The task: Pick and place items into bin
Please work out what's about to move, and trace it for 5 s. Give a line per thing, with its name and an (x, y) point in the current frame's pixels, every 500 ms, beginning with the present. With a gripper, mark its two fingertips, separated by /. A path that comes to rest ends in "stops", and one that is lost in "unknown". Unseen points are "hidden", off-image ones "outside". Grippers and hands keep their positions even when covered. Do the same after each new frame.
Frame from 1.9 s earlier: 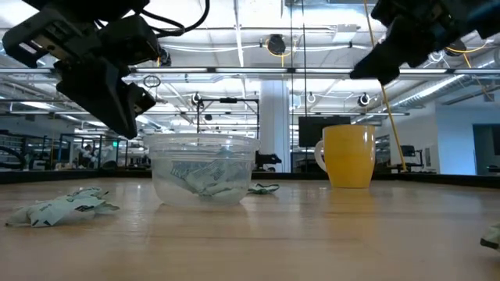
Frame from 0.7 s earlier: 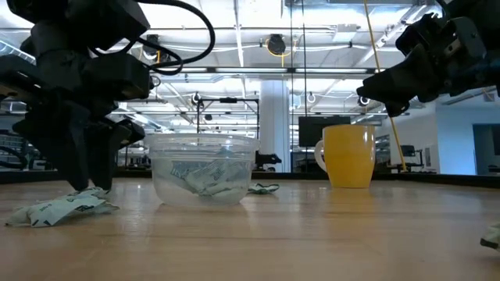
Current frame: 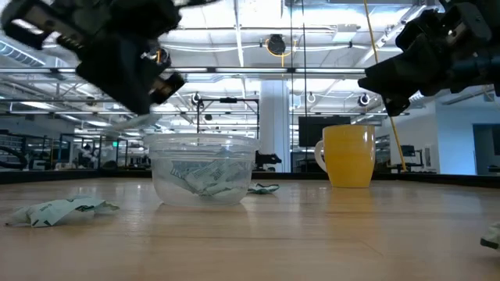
crumpled pale green wrapper: (133, 123) (179, 107) (195, 158) (197, 172) stops
green and white wrapper: (262, 189) (262, 189) (262, 189) (262, 189) (262, 189) (262, 189) (262, 185) (262, 180) (249, 133) (219, 65) (199, 123)
robot's left gripper: (145, 118)/(144, 118) (187, 99)/(187, 99) (207, 129)/(204, 128) (218, 115)/(210, 114) (201, 86)/(196, 86) (193, 92)/(187, 92) (191, 93)/(186, 94) (191, 93)/(186, 93) (191, 94)/(185, 94) (195, 94)/(192, 96) (190, 98)/(187, 100)
robot's right gripper: (363, 66)/(358, 75) (363, 65)/(358, 74) (356, 65)/(352, 71) (350, 41)/(344, 48) (299, 89)/(293, 95) (276, 151)/(272, 151) (277, 189)/(274, 185) (276, 192)/(275, 191) (269, 121)/(269, 121) (222, 79)/(222, 79) (217, 133)/(216, 134)

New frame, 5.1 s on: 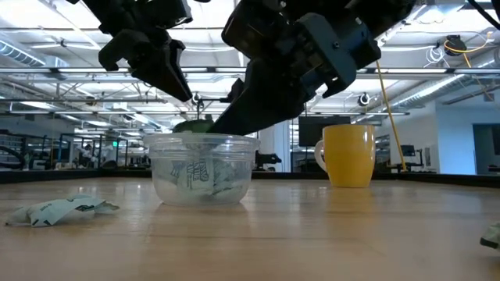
green and white wrapper: (195, 134) (193, 158) (194, 171) (194, 171) (194, 171) (194, 171) (194, 171) (194, 171) (194, 171) (194, 171) (187, 171)
crumpled pale green wrapper: (61, 212) (61, 212) (61, 212) (62, 207) (69, 203) (75, 197) (76, 185) (116, 206) (116, 206) (94, 200) (143, 180)
robot's left gripper: (190, 98)/(187, 100) (185, 98)/(180, 98) (119, 78)/(105, 66) (89, 157)/(71, 145) (100, 203)/(84, 199) (94, 207)/(90, 206) (100, 133)/(99, 132) (108, 104)/(107, 102) (125, 195)/(96, 189) (97, 192)/(95, 192) (154, 94)/(154, 94)
robot's right gripper: (217, 134)/(216, 135) (224, 110)/(219, 114) (244, 74)/(238, 79) (239, 66)/(233, 72) (237, 62)/(231, 67) (238, 63)/(232, 68) (240, 65)/(233, 70) (245, 75)/(239, 79) stops

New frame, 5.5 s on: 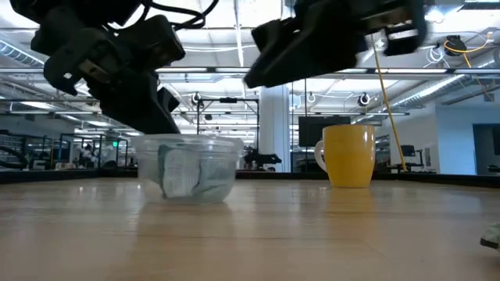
clear plastic container: (187, 169) (184, 169) (184, 169) (184, 169) (184, 169) (184, 169) (184, 169) (184, 169) (182, 166) (174, 163) (166, 169)
green and white wrapper: (180, 172) (180, 173) (180, 173) (180, 173) (180, 173) (180, 173) (180, 173) (180, 173) (176, 170) (166, 166) (159, 173)
crumpled pale green wrapper: (192, 161) (194, 162) (194, 162) (194, 162) (194, 162) (194, 162) (194, 162) (194, 162) (191, 162) (184, 162) (175, 165)
crumpled pale green wrapper: (494, 237) (494, 237) (494, 237) (494, 235) (489, 233) (465, 213) (359, 146) (228, 98) (205, 120) (197, 155) (192, 162)
robot's left gripper: (182, 142)/(181, 142) (205, 119)/(202, 116) (223, 70)/(221, 65) (222, 70)/(220, 66) (223, 69)/(220, 65) (223, 70)/(221, 66) (226, 73)/(224, 70) (213, 45)/(214, 43) (199, 41)/(200, 39) (197, 46)/(197, 44) (171, 48)/(172, 46)
robot's right gripper: (267, 77)/(254, 79) (400, 55)/(360, 71) outside/(429, 53) outside/(406, 214) (469, 236)/(423, 231) (453, 229)/(450, 229) (278, 90)/(278, 90) (197, 87)/(197, 87) (185, 125)/(185, 125) (181, 132)/(182, 131) (214, 56)/(213, 59)

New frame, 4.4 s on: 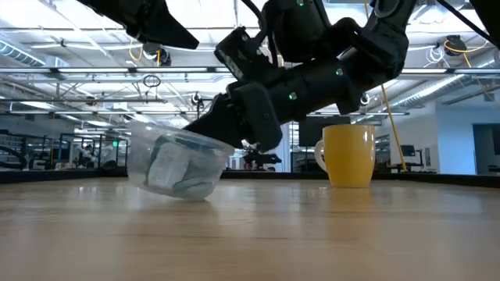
clear plastic container: (177, 162) (166, 169) stops
green and white wrapper: (168, 164) (159, 173) stops
crumpled pale green wrapper: (186, 161) (175, 165) stops
crumpled pale green wrapper: (198, 153) (192, 162) stops
robot's left gripper: (197, 46)/(198, 44) (185, 48)/(186, 47) (116, 50)/(116, 47) (114, 48)/(113, 42) (117, 56)/(115, 49) (111, 52)/(109, 46) (118, 67)/(115, 61) (120, 71)/(117, 66) stops
robot's right gripper: (182, 138)/(182, 137) (194, 73)/(195, 75) (294, 10)/(290, 19) (372, 18)/(364, 29) (397, 39)/(387, 48) (409, 48)/(398, 57) stops

